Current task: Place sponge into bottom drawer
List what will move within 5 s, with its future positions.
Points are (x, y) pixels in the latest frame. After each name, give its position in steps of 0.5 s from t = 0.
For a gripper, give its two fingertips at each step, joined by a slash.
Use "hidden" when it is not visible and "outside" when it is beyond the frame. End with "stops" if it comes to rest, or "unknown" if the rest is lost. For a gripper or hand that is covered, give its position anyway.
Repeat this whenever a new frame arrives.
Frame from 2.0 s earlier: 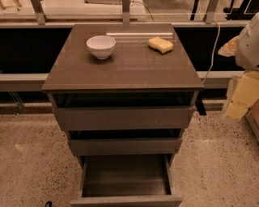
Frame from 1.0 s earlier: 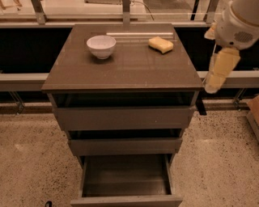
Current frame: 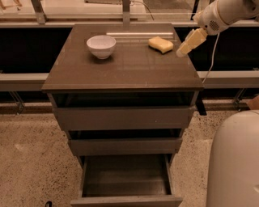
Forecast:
yellow sponge: (161, 44) (161, 44) (161, 44) (161, 44) (161, 44) (160, 44) (160, 44) (155, 45) stops
robot gripper: (179, 54)/(182, 46) (174, 52)/(177, 44) (161, 46)/(167, 38) (158, 44)/(164, 37) (154, 47)/(163, 40) (151, 52)/(161, 42) (151, 53)/(159, 42) stops

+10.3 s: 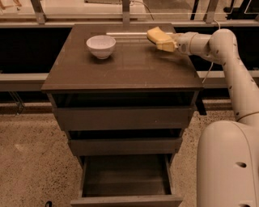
yellow sponge: (160, 38) (163, 40) (166, 42) (167, 43) (167, 50) (170, 67) (179, 100) (187, 119) (191, 126) (176, 140) (164, 156)
robot gripper: (157, 45)/(165, 36) (160, 48)/(168, 38) (164, 51)/(172, 40) (166, 54)/(175, 41) (168, 61)/(175, 45) (174, 79)/(178, 60) (184, 112)/(187, 91) (191, 130)/(193, 111) (194, 137)/(197, 118) (180, 150)/(182, 131) (169, 166)/(168, 147)

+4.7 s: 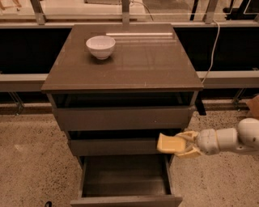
yellow sponge: (171, 144) (164, 156) (163, 156) (154, 162) (149, 166) (147, 169) (144, 169) (143, 170) (142, 170) (141, 171) (139, 173)
robot gripper: (176, 154)/(177, 136) (169, 166)/(168, 147) (168, 165)/(167, 147) (158, 171)/(157, 153) (153, 174)/(152, 157) (151, 176)/(150, 160) (148, 177)/(149, 161) (147, 177)/(147, 162) (146, 178)/(146, 162) (146, 181)/(146, 160) (149, 189)/(149, 154)

